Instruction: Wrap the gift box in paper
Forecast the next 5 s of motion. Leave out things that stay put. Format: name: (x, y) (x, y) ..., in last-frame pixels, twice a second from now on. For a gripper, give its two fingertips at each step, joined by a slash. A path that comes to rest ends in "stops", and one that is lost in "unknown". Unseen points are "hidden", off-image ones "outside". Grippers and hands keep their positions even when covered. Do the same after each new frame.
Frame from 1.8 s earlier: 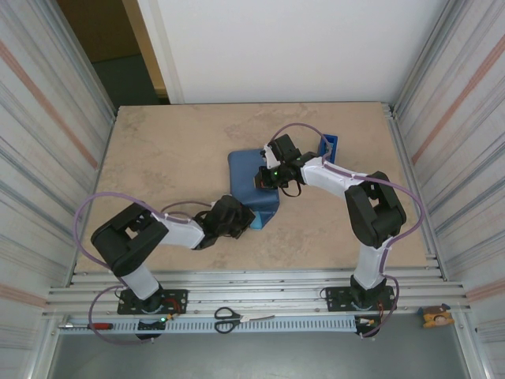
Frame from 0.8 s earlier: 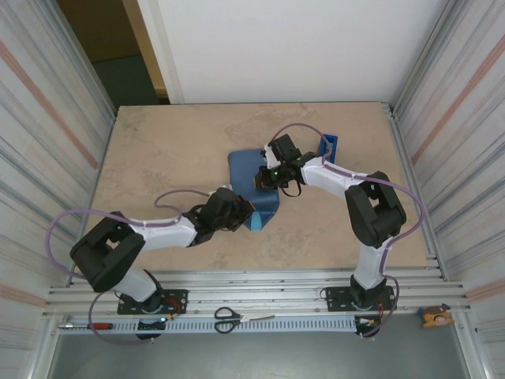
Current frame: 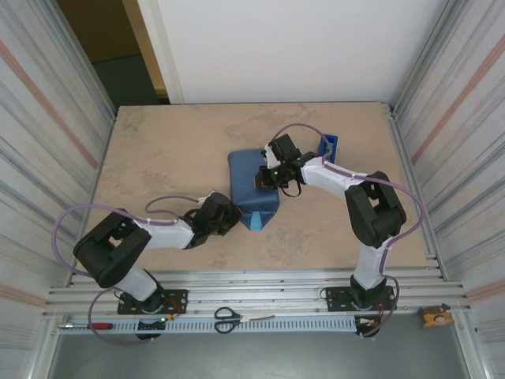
robot's left gripper: (239, 213)/(240, 212) (239, 215)/(240, 215) (239, 213)/(239, 213) (238, 216)/(239, 215) (244, 217)/(244, 217) (248, 221)/(248, 221) (250, 226)/(251, 226) (246, 209)/(248, 208) (224, 178)/(237, 170) (228, 186)/(242, 179) (228, 187)/(241, 180)
robot's right gripper: (257, 185)/(257, 185) (257, 185)/(257, 185) (257, 185)/(257, 185) (256, 185)/(257, 185) (256, 185)/(257, 185) (256, 185)/(257, 185) (257, 185)/(257, 185) (253, 182)/(257, 183) (271, 183)/(279, 185) (266, 223)/(269, 225) (262, 222)/(265, 225)

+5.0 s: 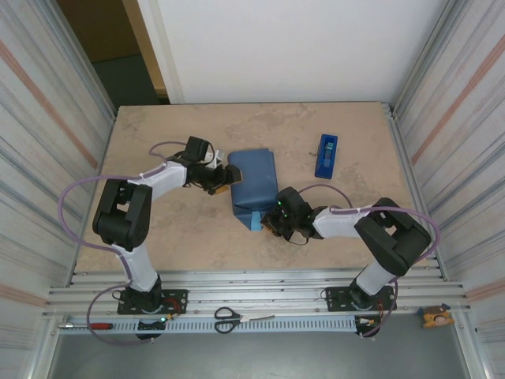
gift box in blue wrapping paper: (254, 184) (254, 183) (253, 182) (253, 181) (252, 178) (253, 175) (254, 174) (255, 173) (257, 171) stops
robot's left gripper: (228, 187)/(241, 180) (228, 190)/(241, 183) (224, 183)/(238, 179) (234, 185)/(246, 201) (240, 191)/(246, 218) (242, 190)/(246, 215) (244, 190)/(247, 208) (245, 190)/(248, 203) (250, 189)/(253, 203) (252, 188)/(258, 207) (253, 186)/(258, 201)
robot's right gripper: (262, 222)/(265, 225) (264, 223)/(265, 224) (263, 219)/(263, 219) (263, 211)/(263, 212) (261, 207)/(261, 207) (261, 206)/(262, 206) (262, 205)/(263, 206) (267, 207)/(269, 209) (265, 208)/(266, 209) (268, 199)/(268, 199) (267, 198)/(268, 198)

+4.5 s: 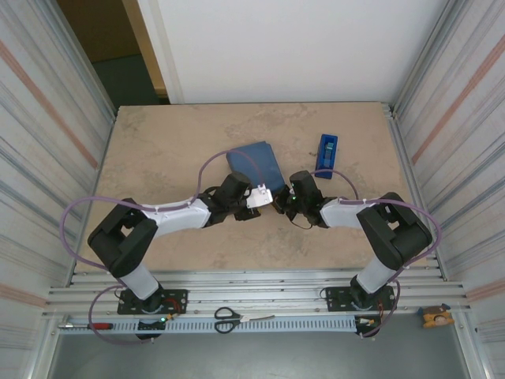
robot's left gripper: (252, 188)/(258, 207) (253, 186)/(258, 200) (254, 185)/(259, 196) stops
robot's right gripper: (268, 199)/(268, 199) (268, 198)/(268, 198) (278, 195)/(278, 196) (322, 181)/(324, 183) (332, 163)/(336, 168) (329, 157)/(333, 161) (327, 157)/(328, 159) (327, 157)/(327, 158) (328, 154)/(329, 154) (327, 170)/(327, 171) (324, 176)/(324, 176)

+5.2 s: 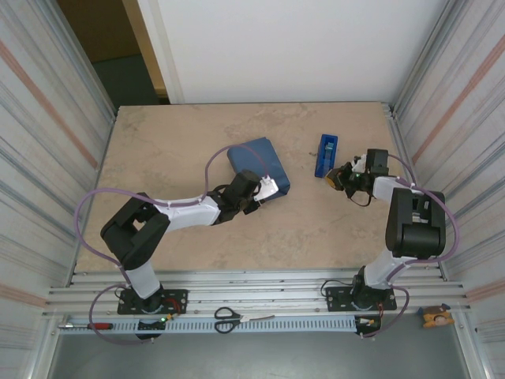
robot's right gripper: (325, 177)/(325, 177) (326, 178)/(326, 178) (328, 177)/(329, 177) (323, 182)/(323, 183) (299, 185)/(299, 185) (276, 192)/(276, 192) (273, 193)/(274, 193) (272, 193)/(272, 193) (269, 191)/(273, 195) (267, 189)/(275, 196) (269, 191)/(277, 199)

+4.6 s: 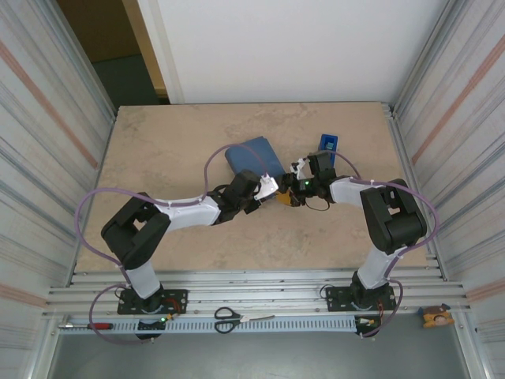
robot's right gripper: (267, 188)/(275, 196) (272, 193)/(278, 199) (276, 192)/(276, 192) (271, 187)/(271, 188) (268, 186)/(270, 188) (265, 182)/(269, 187) (266, 178)/(273, 186) (268, 178)/(278, 188) (289, 191)/(296, 199) (287, 203)/(289, 205) (284, 199)/(285, 199)

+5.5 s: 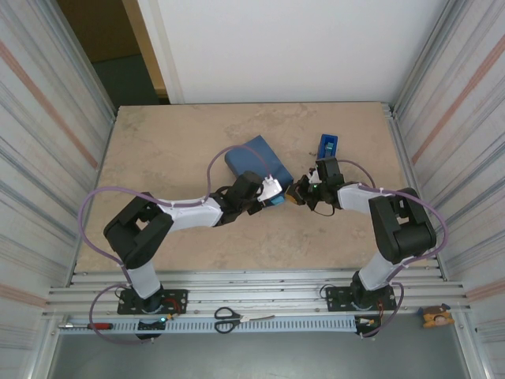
robot's left gripper: (260, 185)/(265, 194) (259, 186)/(264, 196) (259, 187)/(264, 197) (259, 187)/(264, 197) (258, 187)/(264, 198) (258, 188)/(265, 206) (259, 187)/(267, 210) (259, 186)/(267, 209) (256, 183)/(264, 206) (259, 180)/(269, 207) (239, 196)/(247, 198)
robot's right gripper: (285, 193)/(286, 194) (284, 188)/(284, 189) (287, 200)/(291, 205) (284, 202)/(287, 205) (284, 198)/(284, 199) (283, 193)/(283, 193) (283, 192)/(283, 192) (283, 192)/(283, 193) stops

